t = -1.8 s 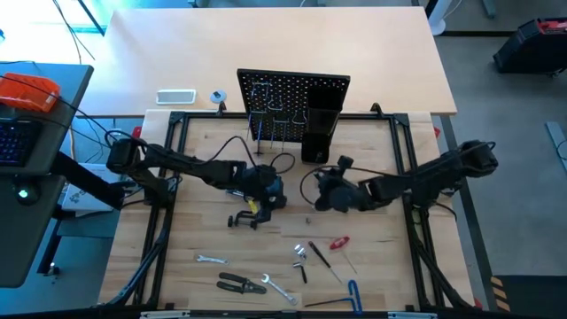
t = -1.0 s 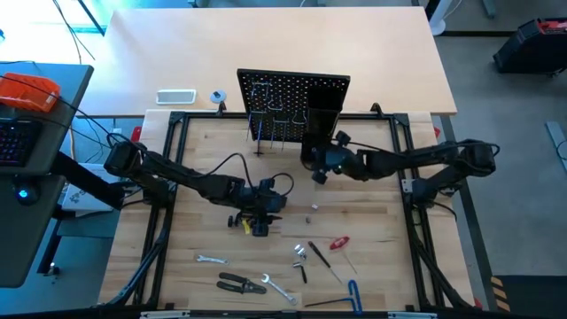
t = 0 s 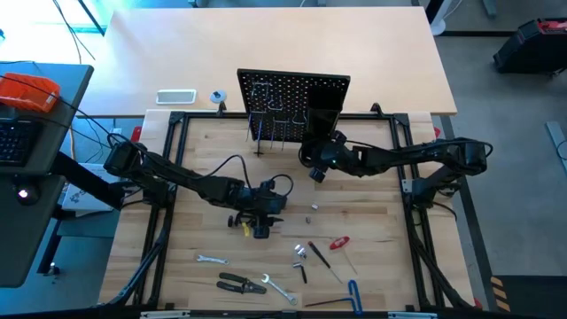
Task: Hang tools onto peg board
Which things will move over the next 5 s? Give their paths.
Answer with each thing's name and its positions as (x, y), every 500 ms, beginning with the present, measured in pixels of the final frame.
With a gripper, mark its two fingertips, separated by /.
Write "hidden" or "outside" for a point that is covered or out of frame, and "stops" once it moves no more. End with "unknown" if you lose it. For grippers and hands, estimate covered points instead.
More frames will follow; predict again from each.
robot's left gripper: (285, 210)/(283, 220) (294, 215)/(294, 225) (300, 217)/(301, 226) (302, 216)/(303, 227) (306, 213)/(307, 224) (307, 211)/(308, 223) (309, 212)/(310, 223) (309, 216)/(309, 220) (306, 215)/(306, 219) (307, 210)/(307, 214) (309, 211)/(307, 214)
robot's right gripper: (310, 157)/(314, 148) (306, 175)/(310, 166) (313, 194)/(316, 183) (318, 199)/(321, 189) (320, 201)/(323, 191) (320, 201)/(323, 191) (320, 200)/(323, 190) (321, 200)/(324, 190) (324, 202)/(328, 192) (321, 217)/(323, 206) (310, 225)/(311, 214)

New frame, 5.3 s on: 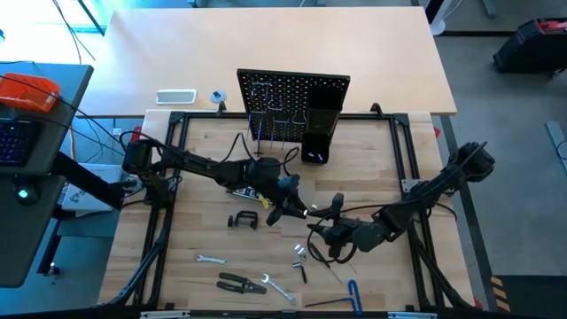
small silver socket: (306, 213) (306, 215) hidden hidden hidden hidden (278, 261) (283, 261) (289, 262) (292, 261) (295, 260)
robot's left gripper: (308, 213)/(306, 216) (307, 215)/(305, 218) (307, 215)/(305, 218) (307, 212)/(305, 217) (308, 208)/(304, 216) (296, 213)/(296, 216) (268, 236)/(265, 243) (282, 251)/(278, 262) (286, 259)/(282, 271) (292, 254)/(289, 267) (295, 256)/(293, 268)
robot's right gripper: (307, 224)/(307, 213) (302, 222)/(302, 212) (302, 215)/(302, 210) (303, 211)/(303, 208) (305, 207)/(305, 207) (305, 209)/(305, 209) (307, 236)/(307, 235) (306, 248)/(304, 236) stops

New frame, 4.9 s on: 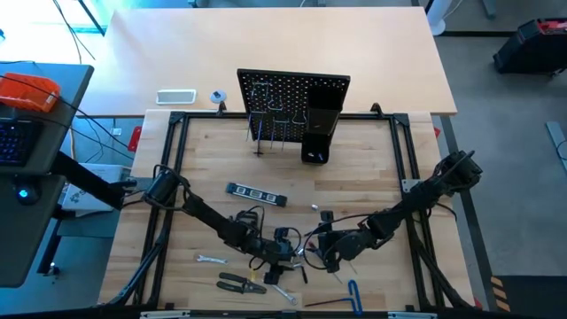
small silver socket: (294, 261) (297, 260) (296, 251) (295, 239) (302, 210) (309, 180) (314, 162) hidden hidden (312, 159) (312, 159)
robot's left gripper: (296, 256)/(294, 269) (292, 257)/(292, 261) (292, 250)/(291, 254) (295, 237)/(294, 241) (302, 226)/(302, 230) (314, 180)/(315, 184) (315, 147)/(316, 150) (312, 150)/(314, 155) (314, 149)/(317, 157) (313, 177)/(314, 186) (308, 199)/(307, 208)
robot's right gripper: (306, 248)/(305, 236) (306, 248)/(305, 236) (308, 250)/(306, 238) (312, 256)/(310, 244) (313, 245)/(313, 235) (327, 249)/(329, 239) (327, 247)/(329, 237) (326, 245)/(328, 235) (326, 246)/(328, 236) (326, 241)/(328, 231) (322, 231)/(325, 222)

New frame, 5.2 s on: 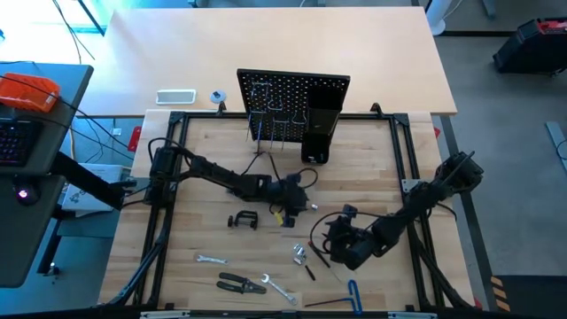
small silver socket: (315, 207) (315, 207) (315, 207) (315, 207) (315, 207) (315, 207) (312, 203) (310, 198) (301, 191) (264, 177) (256, 188)
small silver socket: (298, 261) (297, 262) (296, 263) (295, 264) (294, 266) (291, 269) (288, 274) (285, 279) (282, 283) stops
robot's left gripper: (308, 200)/(307, 209) (312, 200)/(310, 208) (312, 199)/(310, 207) (317, 204)/(315, 211) (316, 207)/(315, 210) (317, 209)/(316, 212) (327, 210)/(326, 213) (326, 207)/(325, 210) (303, 190)/(302, 194) (265, 175)/(265, 178) (246, 182)/(246, 186)
robot's right gripper: (323, 233)/(326, 224) (324, 236)/(327, 227) (323, 236)/(326, 227) (324, 237)/(327, 228) (324, 236)/(327, 227) (324, 236)/(327, 227) (319, 232)/(322, 222) (319, 223)/(324, 216) (318, 225)/(322, 217) (312, 224)/(315, 216) (319, 220)/(321, 209)

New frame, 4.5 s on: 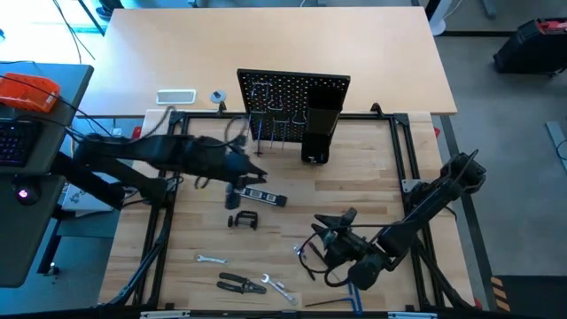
small silver socket: (264, 177) (256, 188) (256, 197) (272, 202) (284, 204) (286, 206) (288, 206) (290, 204) stops
robot's left gripper: (265, 175)/(265, 178) (246, 182)/(246, 186) (255, 194)/(255, 197) (278, 202)/(277, 205) (288, 205)/(287, 207) (290, 207)/(289, 210) (290, 205)/(289, 208) (295, 204)/(294, 207) (296, 202)/(295, 205) stops
robot's right gripper: (312, 224)/(315, 216) (319, 220)/(321, 209) (342, 203)/(344, 191) (320, 209)/(322, 199) (298, 212)/(301, 199) (289, 212)/(291, 200) (287, 210)/(291, 197) stops

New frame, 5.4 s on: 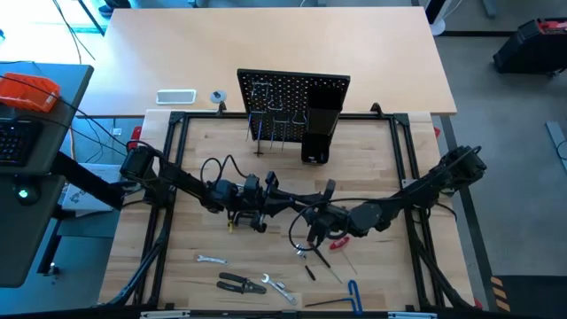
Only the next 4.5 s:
robot's left gripper: (296, 197)/(295, 200) (297, 195)/(296, 200) (296, 194)/(294, 199) (299, 199)/(298, 205) (298, 215)/(297, 221) (290, 227)/(289, 233) (286, 233)/(285, 239) stops
robot's right gripper: (289, 203)/(291, 198) (292, 201)/(293, 197) (297, 197)/(298, 193) (300, 190)/(302, 187) (302, 173)/(304, 169) (308, 155)/(310, 151) (310, 150)/(313, 147) (311, 147)/(314, 143) stops

